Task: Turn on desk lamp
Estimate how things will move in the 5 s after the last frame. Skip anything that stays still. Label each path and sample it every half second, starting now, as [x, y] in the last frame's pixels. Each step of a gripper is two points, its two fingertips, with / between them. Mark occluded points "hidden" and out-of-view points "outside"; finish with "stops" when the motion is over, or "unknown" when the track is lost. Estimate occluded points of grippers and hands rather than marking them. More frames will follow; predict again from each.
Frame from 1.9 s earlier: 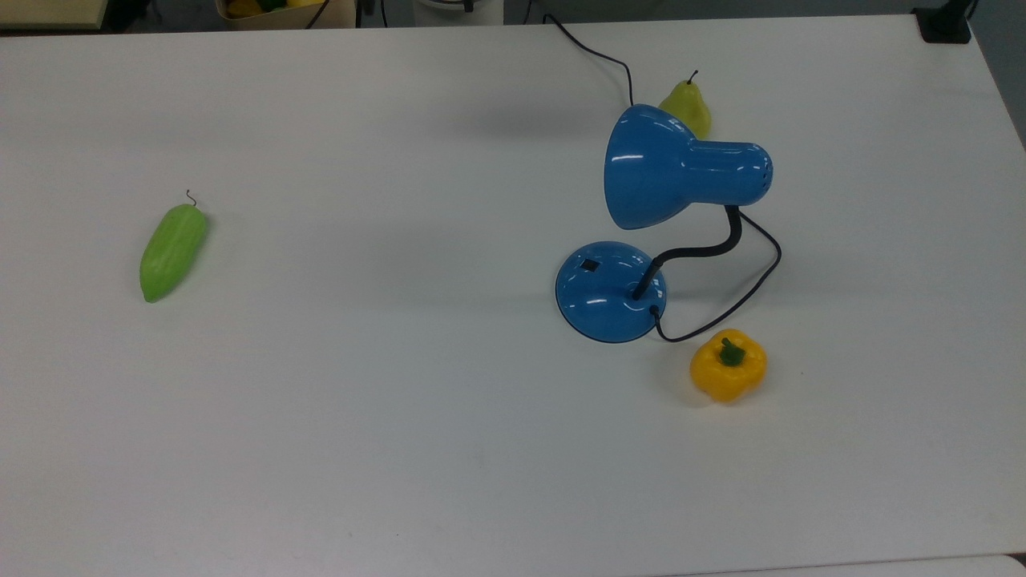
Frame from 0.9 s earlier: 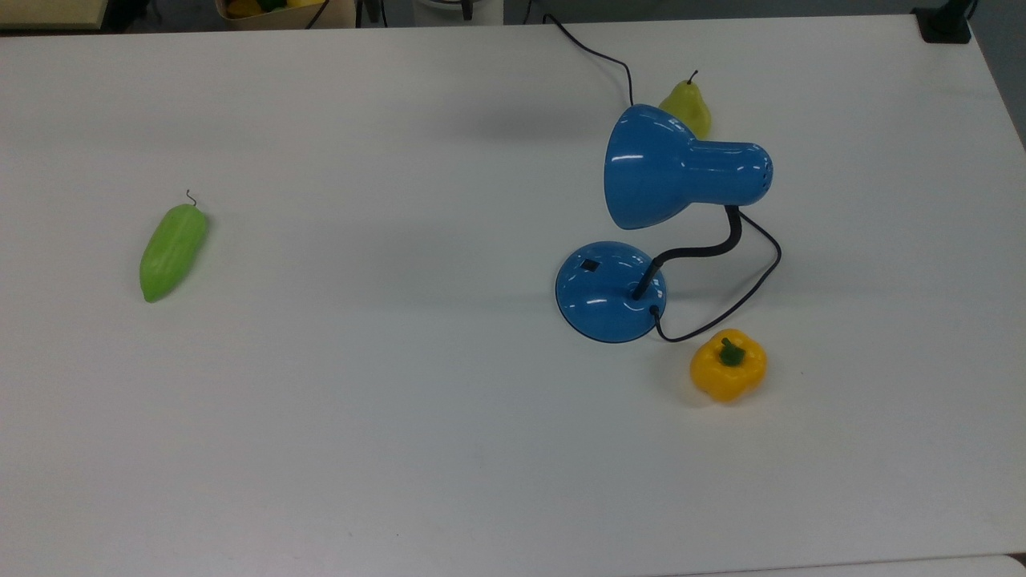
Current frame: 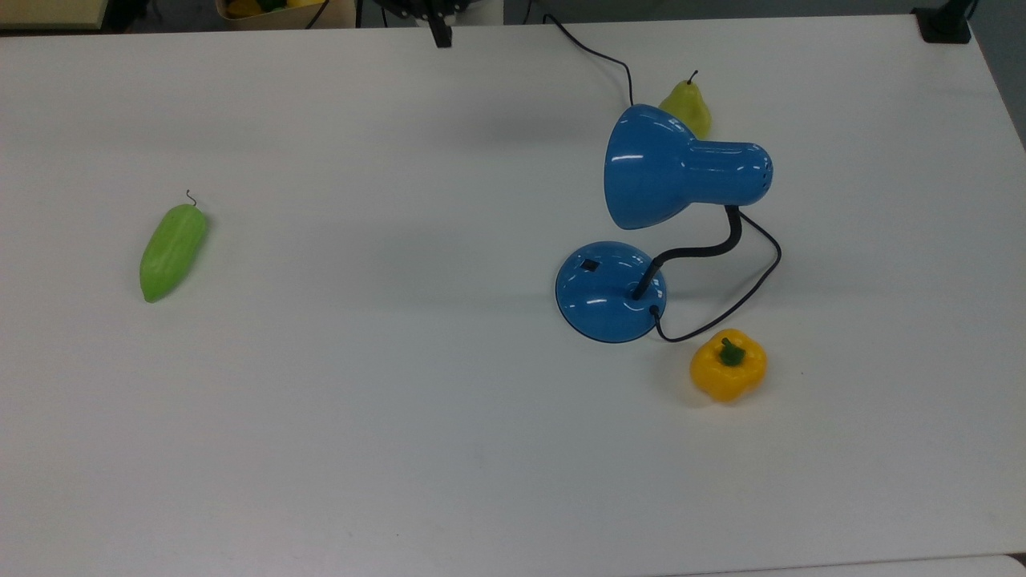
gripper: [445, 44]/[446, 44] [474, 116]/[474, 115] [493, 200]/[494, 200] [547, 259]/[548, 259] [584, 268]/[585, 268] [589, 268]/[590, 267] [589, 273]/[590, 273] [593, 272]/[594, 272] [595, 272]/[596, 272] [597, 272]/[597, 271] [609, 268]/[610, 268]

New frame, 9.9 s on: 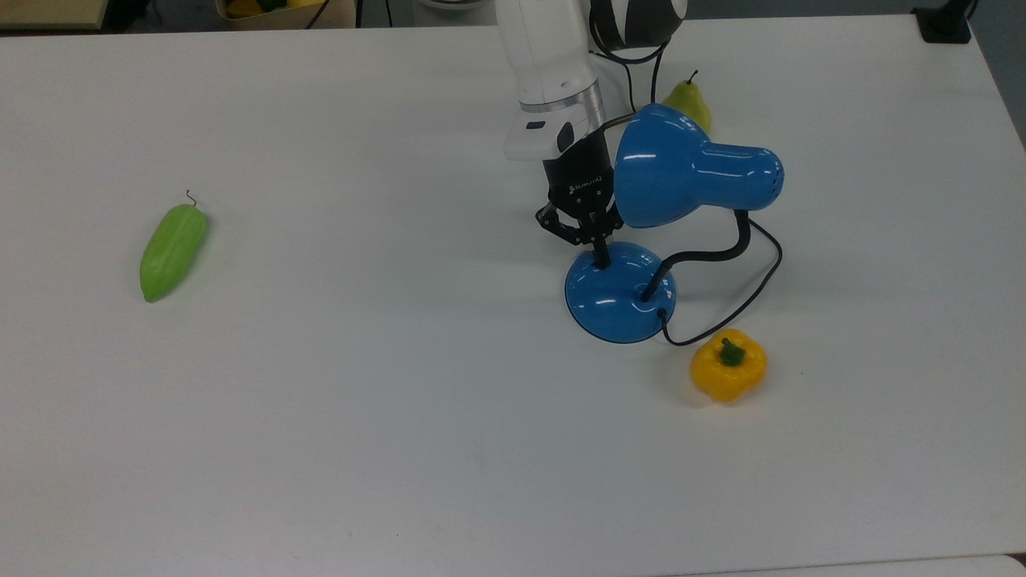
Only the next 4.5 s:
gripper: [604, 266]/[605, 266] [611, 267]/[612, 266] [611, 267]/[612, 267] [612, 269]/[613, 269] [612, 269]/[613, 268] [602, 244]/[602, 243] [546, 223]/[546, 223] [451, 176]/[467, 170] [322, 43]/[402, 33] outside

